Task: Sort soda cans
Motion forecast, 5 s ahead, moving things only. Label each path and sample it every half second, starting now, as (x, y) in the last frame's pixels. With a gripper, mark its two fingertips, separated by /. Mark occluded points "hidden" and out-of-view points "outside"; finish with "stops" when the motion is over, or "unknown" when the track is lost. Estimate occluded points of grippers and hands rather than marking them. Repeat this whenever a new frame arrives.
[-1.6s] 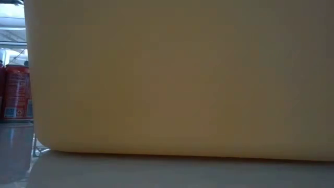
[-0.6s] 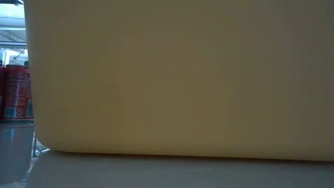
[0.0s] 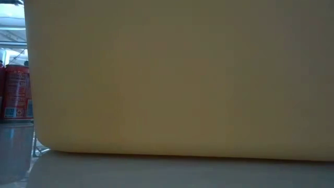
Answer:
yellow plastic bin: (190, 70) (190, 70) (190, 70) (190, 70) (190, 70) (190, 70) (190, 70) (185, 71) (177, 71) (169, 72) (166, 72)

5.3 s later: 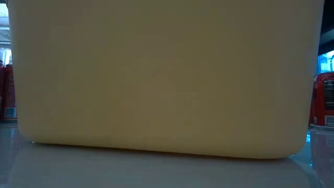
left gripper: outside (11, 30)/(34, 30) (13, 54)/(35, 54) (15, 68)/(33, 68) (16, 78)/(31, 78) outside outside outside outside outside outside

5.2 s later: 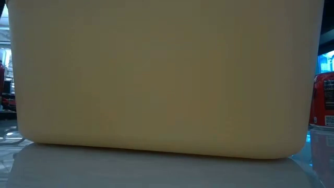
right gripper: outside outside outside outside outside outside outside outside outside (318, 70)/(331, 71) (318, 87)/(330, 88)

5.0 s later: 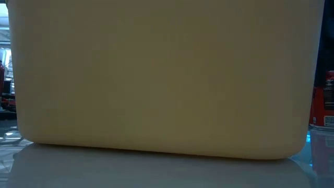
red soda can with black print: (328, 101) (327, 100) (326, 100) (321, 92) hidden hidden hidden hidden hidden hidden hidden
right gripper: (318, 87)/(330, 88) (317, 96)/(329, 96) (317, 99)/(329, 99) (312, 93)/(324, 94) outside outside outside outside outside outside outside

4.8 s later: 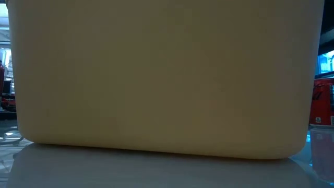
right gripper: outside outside outside (308, 81)/(319, 83) (310, 93)/(327, 94) (313, 97)/(327, 98) (317, 100)/(325, 100) (316, 100)/(324, 100) outside outside outside

